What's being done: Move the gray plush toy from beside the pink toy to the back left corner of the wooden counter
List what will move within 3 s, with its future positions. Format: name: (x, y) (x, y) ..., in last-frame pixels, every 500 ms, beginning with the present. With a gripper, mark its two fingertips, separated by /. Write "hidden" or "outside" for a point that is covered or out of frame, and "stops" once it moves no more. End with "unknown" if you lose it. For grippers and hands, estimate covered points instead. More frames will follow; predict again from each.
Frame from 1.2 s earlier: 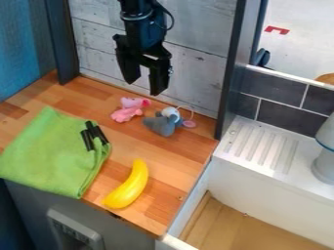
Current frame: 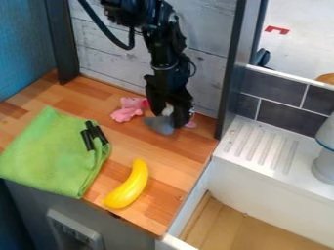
gray plush toy: (166, 122) (164, 126) (144, 109) (89, 78) (69, 80) (64, 90) (64, 94)
black robot gripper: (157, 116)/(178, 128) (155, 122)/(173, 134) (136, 105)/(153, 118) (80, 75)/(102, 86) (60, 78)/(82, 86) (54, 88)/(76, 95) (52, 95)/(77, 101)

